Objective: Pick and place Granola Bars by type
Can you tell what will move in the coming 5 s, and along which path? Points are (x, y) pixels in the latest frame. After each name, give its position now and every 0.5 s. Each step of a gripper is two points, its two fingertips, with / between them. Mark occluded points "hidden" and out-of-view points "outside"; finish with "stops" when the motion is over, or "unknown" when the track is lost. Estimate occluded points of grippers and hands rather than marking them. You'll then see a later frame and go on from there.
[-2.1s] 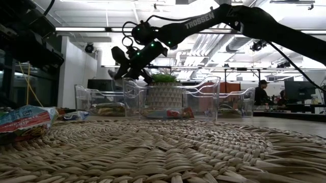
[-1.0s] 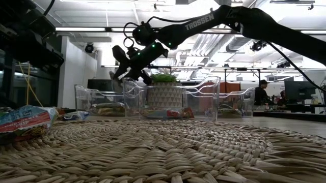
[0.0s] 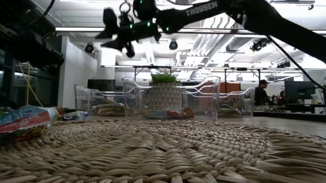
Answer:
robot's right gripper: (96, 39)/(101, 45) outside outside outside/(74, 11) outside (11, 28)/(46, 58) (31, 74)/(59, 95) (29, 70)/(55, 90) outside/(27, 49) outside/(17, 16) (17, 64)/(48, 84)

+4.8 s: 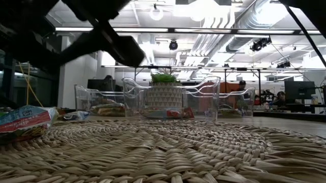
blue and red granola bar: (25, 124) (25, 124) (25, 124) (24, 123) (22, 123) (19, 119) (17, 92) hidden hidden hidden hidden
robot's right gripper: (10, 40)/(40, 62) (20, 73)/(50, 92) (26, 93)/(55, 110) (23, 102)/(52, 117) (15, 114)/(41, 128) (19, 116)/(34, 125) (10, 102)/(23, 110) (27, 35)/(36, 45) outside outside outside

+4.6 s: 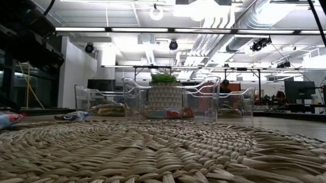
blue and red granola bar: hidden hidden hidden (176, 55) (175, 81) (168, 102) (165, 111) stops
robot's right gripper: outside outside (152, 6)/(154, 8) (167, 57)/(168, 58) (162, 79)/(162, 79) (159, 90)/(159, 89) (156, 89)/(156, 88) (129, 41)/(133, 46) outside outside outside

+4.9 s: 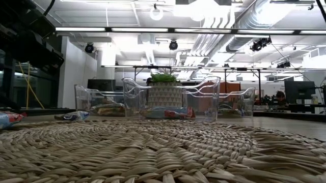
robot's right gripper: outside outside outside outside/(10, 14) outside/(24, 33) outside outside/(0, 95) outside/(19, 105) outside/(30, 110) outside/(19, 121) outside/(15, 126)

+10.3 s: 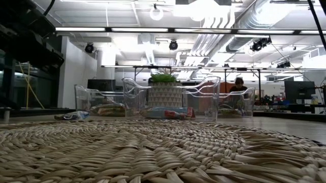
blue and red granola bar: hidden hidden (157, 11) (162, 37) (167, 64) (168, 83) (166, 93) (168, 100) (173, 106) (180, 109) (184, 110)
robot's right gripper: outside outside (153, 2)/(155, 4) (161, 21)/(162, 22) (166, 62)/(167, 62) (162, 79)/(162, 79) (158, 89)/(157, 89) (158, 94)/(157, 94) (163, 101)/(162, 101) (168, 102)/(167, 103) (158, 82)/(158, 85)

